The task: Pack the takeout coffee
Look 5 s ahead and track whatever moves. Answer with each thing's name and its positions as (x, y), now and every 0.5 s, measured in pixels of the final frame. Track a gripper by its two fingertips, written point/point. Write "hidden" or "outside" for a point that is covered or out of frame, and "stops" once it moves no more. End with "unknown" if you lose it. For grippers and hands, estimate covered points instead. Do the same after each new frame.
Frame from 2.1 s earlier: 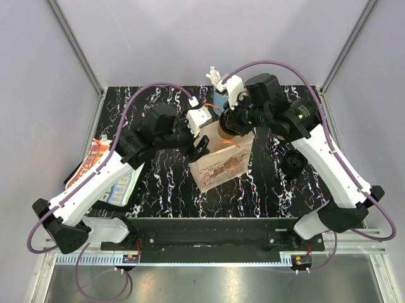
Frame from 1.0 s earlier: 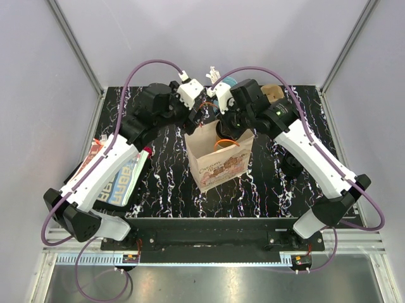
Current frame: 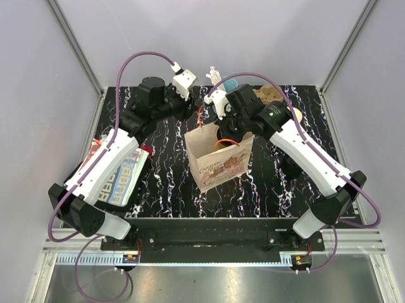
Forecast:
brown coffee cup with black lid: (225, 139) (225, 140) (225, 141) (225, 141) (225, 142) (226, 143) (226, 144) (226, 147) (226, 148) (226, 148) hidden
robot's left gripper: (192, 101)/(198, 107) (194, 105)/(197, 107) (179, 96)/(194, 106) (187, 98)/(198, 110) (199, 106)/(205, 114) (204, 105)/(204, 105) stops
robot's right gripper: (224, 137)/(224, 137) (223, 140)/(223, 140) (223, 140)/(223, 140) (224, 139)/(224, 139) (224, 140)/(224, 140) (225, 144)/(225, 144) (225, 144)/(225, 144) (225, 146)/(225, 146) (225, 146)/(225, 146) (225, 146)/(225, 146) (224, 143)/(224, 143)

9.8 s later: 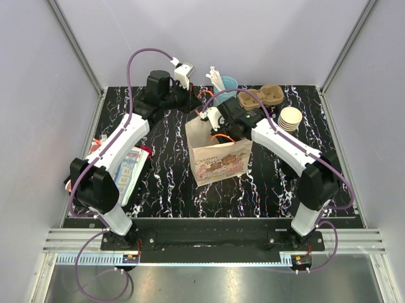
printed paper bag with orange handles: (218, 150) (218, 149) (218, 149) (218, 149) (219, 149) (219, 149) (220, 149) (219, 149) (217, 146) (214, 143) (202, 133)
robot's left gripper: (201, 103)/(201, 103) (201, 103)/(201, 103) (201, 103)/(201, 103) (201, 103)/(201, 103) (201, 103)/(201, 103) (201, 103)/(201, 103) (201, 103)/(201, 103) (201, 103)/(201, 103) (199, 102)/(199, 102) (194, 101)/(194, 101) (194, 92)/(194, 92)
robot's right gripper: (224, 148)/(224, 148) (223, 148)/(223, 148) (223, 148)/(223, 148) (222, 149)/(224, 146) (220, 152)/(227, 143) (219, 151)/(230, 137) (220, 142)/(233, 126) (223, 140)/(236, 122) (231, 129)/(248, 110) (257, 100)/(281, 88) (251, 89)/(271, 81)

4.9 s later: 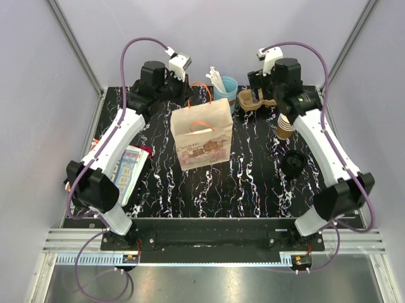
white wrapped straw: (220, 88) (220, 88) (220, 88) (220, 88) (220, 87) (221, 86) (223, 86) (226, 78) (239, 62) (253, 48) (232, 67)
robot's left gripper: (193, 93)/(193, 93) (179, 89)/(197, 99) (158, 83)/(177, 96) (165, 92)/(181, 104) (167, 93)/(183, 106) (168, 95)/(183, 107) (169, 96)/(184, 108) (171, 99)/(186, 110) (171, 99)/(186, 111) (164, 91)/(181, 102) (152, 93)/(171, 104)
robot's right gripper: (255, 89)/(276, 81) (238, 75)/(254, 69) (228, 70)/(240, 65) (223, 74)/(233, 70) (214, 80)/(224, 76) (217, 81)/(220, 80) (220, 82)/(220, 82) (224, 70)/(224, 70) (232, 64)/(232, 64) (251, 37)/(251, 37) (235, 59)/(235, 59)

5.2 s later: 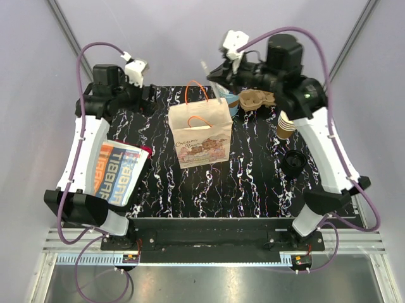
white wrapped straw: (211, 82) (189, 108) (185, 114) (186, 118) hidden hidden hidden hidden hidden hidden hidden
robot's left gripper: (138, 98)/(158, 106) (126, 111)/(146, 118) (124, 114)/(145, 120) (124, 114)/(145, 120) (124, 113)/(145, 120) (122, 104)/(144, 111) (123, 86)/(145, 94) (115, 80)/(139, 88) (104, 84)/(130, 88) (83, 78)/(114, 81) (77, 82)/(108, 83)
robot's right gripper: (208, 75)/(208, 75) (181, 102)/(181, 102) (176, 109)/(176, 109) (176, 114)/(176, 113) (175, 112)/(177, 102) (203, 89)/(217, 62) (266, 86)/(291, 70) (296, 98)/(326, 90) (310, 85)/(345, 79) (332, 84)/(371, 84) (315, 92)/(349, 90)

